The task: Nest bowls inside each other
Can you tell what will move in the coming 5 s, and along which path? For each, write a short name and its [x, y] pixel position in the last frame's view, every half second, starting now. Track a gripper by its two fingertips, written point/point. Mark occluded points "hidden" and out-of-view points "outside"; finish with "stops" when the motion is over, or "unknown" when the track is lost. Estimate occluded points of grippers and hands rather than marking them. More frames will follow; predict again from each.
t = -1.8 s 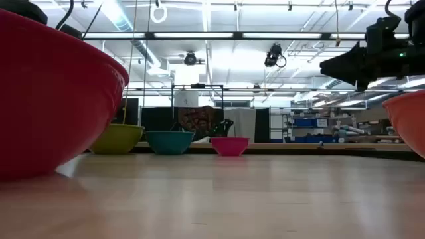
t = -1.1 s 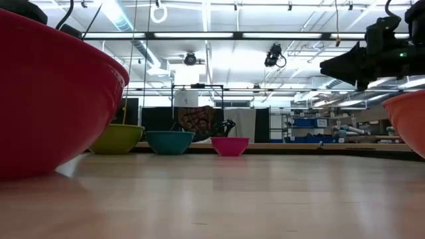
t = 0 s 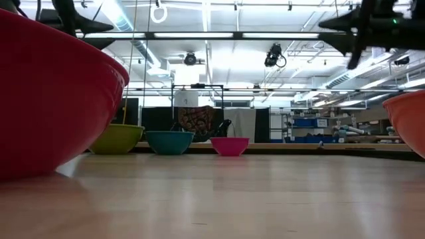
orange bowl: [413, 122] [413, 122] [413, 122] [413, 122] [413, 122] [386, 104] [318, 59] [234, 18] [133, 5] [76, 35] hidden
robot's left gripper: [112, 38]/[111, 27] [106, 23]/[101, 10] [137, 35]/[140, 22] [155, 34]/[161, 17] [147, 38]/[152, 21] [146, 26]/[148, 6] [124, 28]/[124, 9] [118, 7]/outside outside outside outside
robot's right gripper: [314, 24]/[314, 34] outside/[289, 2] [302, 62]/[303, 68] [367, 75]/[357, 85] [407, 109]/[394, 114] [414, 128]/[410, 129] [359, 114]/[359, 114] [241, 48]/[241, 49] [153, 31]/[154, 32] [96, 46]/[97, 48] [116, 71]/[120, 76]

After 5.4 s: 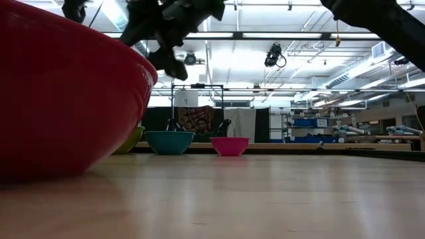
lime green bowl: [113, 139] [113, 139] [113, 139] [113, 139] [113, 139] [113, 139] [113, 139] [112, 138] [108, 136] hidden [90, 30]
robot's left gripper: outside [106, 65]/[114, 52] [108, 77]/[117, 71] [92, 88]/[102, 83] [78, 107]/[95, 106] [76, 108]/[85, 108] [110, 116]/[113, 118] [107, 134]/[106, 140] [100, 140]/[100, 140] [108, 109]/[108, 109] [104, 33]/[104, 33]
robot's right gripper: [119, 50]/[132, 72] [174, 53]/[183, 64] [202, 35]/[208, 44] [221, 24]/[226, 34] [229, 48]/[233, 59] [230, 55]/[234, 66] [228, 54]/[232, 65] [228, 52]/[232, 64] [229, 53]/[233, 65] [225, 56]/[232, 67] [227, 47]/[235, 59]

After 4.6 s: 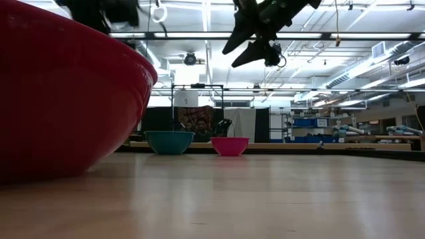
lime green bowl: hidden [90, 30] [75, 31] [54, 49] hidden hidden hidden hidden hidden hidden hidden
robot's left gripper: [110, 97]/[110, 97] [92, 21]/[92, 21] outside outside outside outside [21, 21]/outside [131, 56]/[131, 47] [158, 106]/[162, 102] [168, 116]/[169, 117] [165, 134]/[164, 139]
robot's right gripper: [223, 54]/[231, 65] [230, 43]/[237, 56] [237, 35]/[244, 49] [238, 32]/[244, 47] [240, 31]/[246, 47] [242, 32]/[248, 48] [237, 34]/[244, 49] [218, 35]/[224, 49] [219, 29]/[226, 43] [218, 38]/[227, 53] [217, 35]/[226, 51]

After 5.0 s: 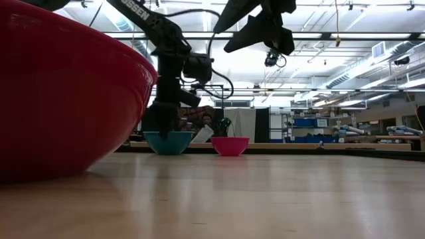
teal bowl: [169, 142] [169, 142] [166, 132] [163, 123] [143, 91] [88, 53] hidden hidden hidden hidden hidden
robot's left gripper: [165, 134]/[164, 139] [165, 136]/[164, 139] [162, 138]/[162, 138] [162, 118]/[162, 118] [138, 92]/[138, 92] outside outside outside [80, 17]/outside [143, 19]/[146, 4] [161, 18]/[165, 2]
robot's right gripper: [217, 35]/[226, 51] [212, 27]/[220, 44] [212, 22]/[221, 40] [248, 36]/[254, 51] [266, 49]/[270, 61] [257, 52]/[262, 64] [245, 39]/[251, 53] [247, 36]/[252, 51] [237, 49]/[243, 61] [234, 82]/[242, 89] [241, 101]/[255, 108]

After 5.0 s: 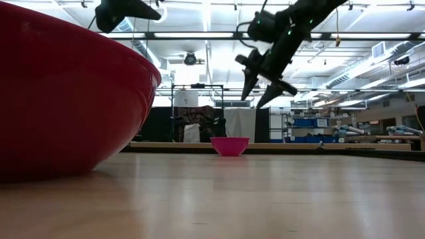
pink bowl: [230, 146] [230, 146] [230, 146] [216, 114] [202, 82] [147, 48] hidden hidden hidden hidden hidden
robot's left gripper: [161, 18]/[165, 2] [151, 21]/[153, 6] [144, 29]/[146, 17] [146, 18]/[147, 4] [131, 3]/outside outside outside outside outside outside outside
robot's right gripper: [241, 101]/[255, 108] [239, 133]/[253, 139] [236, 140]/[245, 144] [241, 143]/[241, 143] [224, 96]/[225, 96] [175, 53]/[176, 54] [106, 54]/[107, 55] [93, 81]/[98, 86] [102, 70]/[116, 88] [143, 2]/[153, 20] outside/[223, 16]

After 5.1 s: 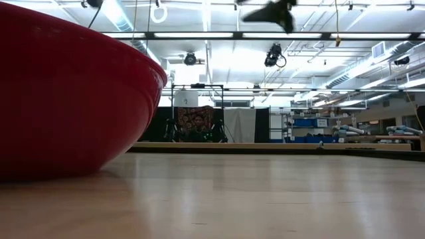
robot's left gripper: outside [107, 2]/outside [113, 32]/[110, 22] [117, 55]/[115, 44] [116, 82]/[113, 76] stops
robot's right gripper: [234, 3]/[240, 20] [292, 38]/[297, 50] [312, 64]/[314, 79] [321, 82]/[324, 98] [329, 85]/[326, 98] stops

